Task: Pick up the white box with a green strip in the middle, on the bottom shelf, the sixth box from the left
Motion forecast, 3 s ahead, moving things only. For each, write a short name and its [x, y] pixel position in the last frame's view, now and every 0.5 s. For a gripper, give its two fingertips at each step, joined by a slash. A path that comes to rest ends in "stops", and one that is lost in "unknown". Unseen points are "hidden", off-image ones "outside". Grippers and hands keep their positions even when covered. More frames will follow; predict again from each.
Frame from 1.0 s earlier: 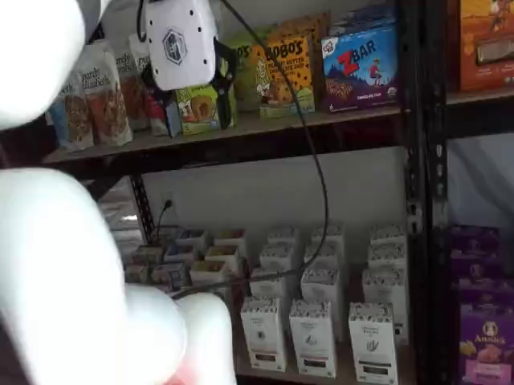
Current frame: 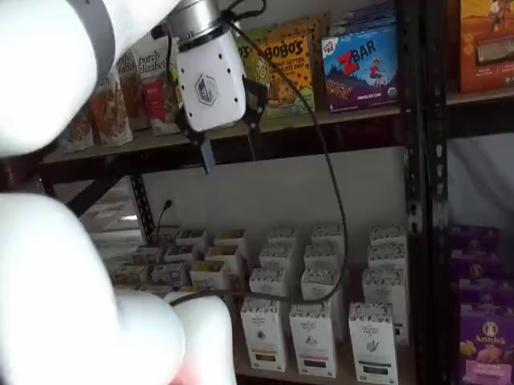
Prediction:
gripper: [212, 164]/[257, 153] [240, 214]/[282, 208] [256, 265]/[295, 261] [263, 302]/[301, 301] [278, 322]/[315, 321] [295, 327]/[330, 325] [305, 323]/[339, 322]

